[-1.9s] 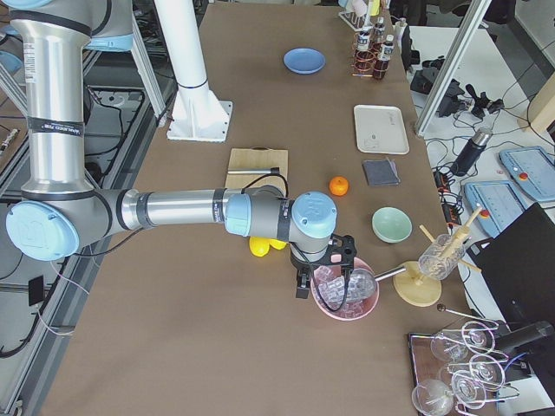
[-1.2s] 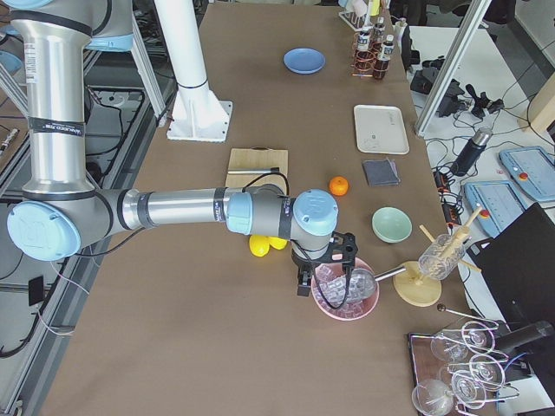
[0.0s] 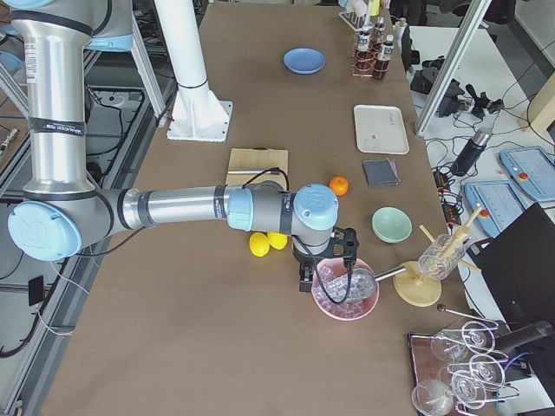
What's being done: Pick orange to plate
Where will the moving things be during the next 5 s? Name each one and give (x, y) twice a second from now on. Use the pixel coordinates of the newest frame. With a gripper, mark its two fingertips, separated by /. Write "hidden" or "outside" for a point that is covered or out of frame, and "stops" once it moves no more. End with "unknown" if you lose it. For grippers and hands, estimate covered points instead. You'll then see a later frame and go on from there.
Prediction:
robot's left gripper: outside outside outside outside outside outside outside outside/(314, 4) (317, 21)/(313, 27) (313, 42)/(310, 48) (310, 49)/(307, 54)
robot's right gripper: (307, 253)/(305, 285) (308, 250)/(307, 281) (312, 247)/(312, 278) (318, 241)/(319, 272) (319, 239)/(321, 269) (320, 237)/(322, 267) stops

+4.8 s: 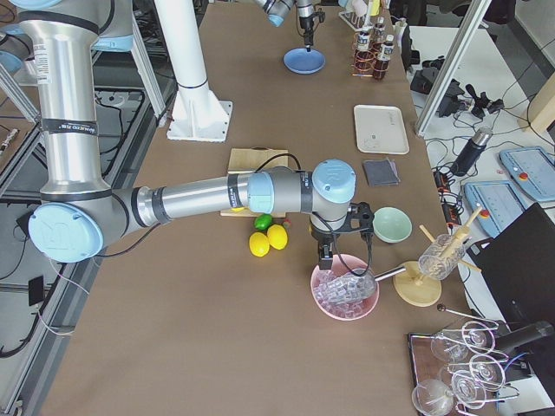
blue plate: (304, 61) (304, 62) (303, 64) (302, 66) (302, 66) (302, 66) (302, 66) (300, 66) (295, 67) (300, 70) (304, 74)
robot's left gripper: (311, 47)/(308, 52) (309, 53)/(306, 57) (306, 56)/(306, 56) (313, 45)/(313, 45) (314, 48)/(313, 49) (304, 50)/(301, 54) (300, 55)/(297, 60) (298, 60)/(296, 62) (298, 58)/(298, 58) (301, 53)/(301, 53) (306, 60)/(306, 60)
robot's right gripper: (320, 234)/(323, 264) (320, 234)/(323, 264) (320, 234)/(323, 264) (323, 231)/(327, 261) (326, 226)/(329, 255) (326, 225)/(329, 254) (326, 222)/(328, 251) (326, 221)/(328, 250) (327, 219)/(329, 248) (331, 207)/(334, 235) (338, 180)/(340, 205)

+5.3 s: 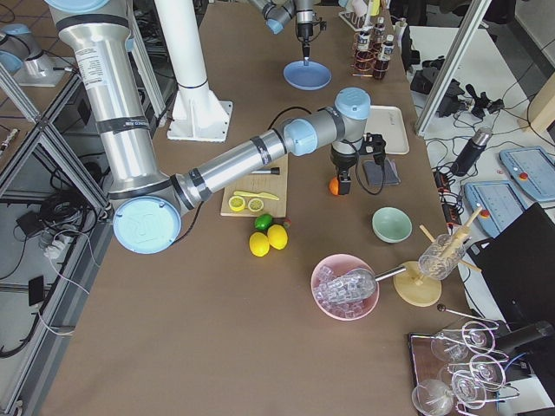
blue plate: (307, 75) (296, 98) (290, 114) (292, 117) (295, 119) (297, 120) stops
robot's left gripper: (305, 67)/(305, 67) (296, 90)/(297, 91) (285, 104)/(285, 104) (287, 105)/(287, 106) (293, 105)/(293, 106) (301, 88)/(305, 92) (305, 81)/(310, 86) stops
robot's right gripper: (338, 170)/(341, 193) (338, 159)/(341, 180) (339, 156)/(341, 177) (339, 156)/(341, 177) (338, 158)/(340, 178) (340, 161)/(342, 181) (346, 167)/(349, 185) (341, 168)/(343, 185) (340, 172)/(342, 188) (339, 176)/(341, 193) (341, 175)/(342, 187)

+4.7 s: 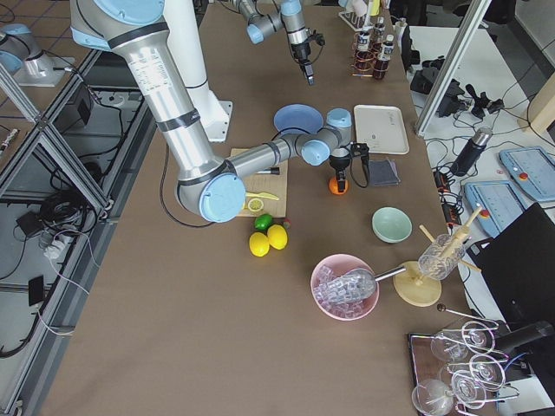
orange: (338, 185) (344, 171) (340, 147) (326, 130) (306, 120) (297, 117) stops
robot's left gripper: (306, 80)/(310, 86) (310, 76)/(314, 82) (321, 62)/(322, 69) (330, 36)/(330, 42) (328, 27)/(326, 34) (326, 28)/(324, 36) (326, 29)/(324, 37) (326, 29)/(324, 37) (325, 30)/(323, 37) (321, 17)/(319, 26) (313, 4)/(310, 13)
robot's right gripper: (339, 177)/(341, 192) (345, 166)/(347, 179) (344, 142)/(346, 154) (327, 120)/(329, 131) (304, 111)/(307, 120) (295, 114)/(298, 122) (295, 117)/(299, 125) (295, 111)/(300, 122) (311, 98)/(315, 111) (330, 137)/(337, 153) (330, 184)/(336, 204)

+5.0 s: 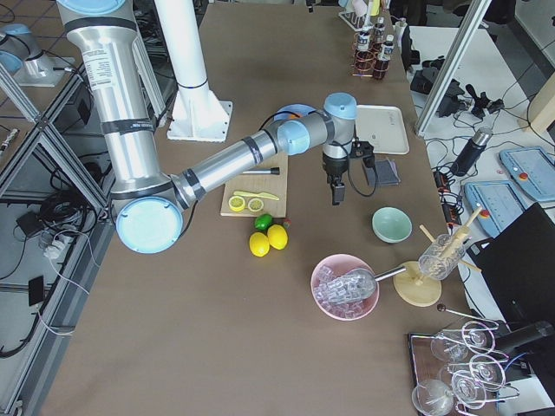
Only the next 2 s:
robot's left gripper: (313, 5)/(310, 13) outside/(308, 2) outside outside outside
robot's right gripper: (331, 183)/(336, 203) (319, 240)/(323, 266) (306, 280)/(308, 311) (302, 281)/(303, 313) (306, 276)/(306, 308)

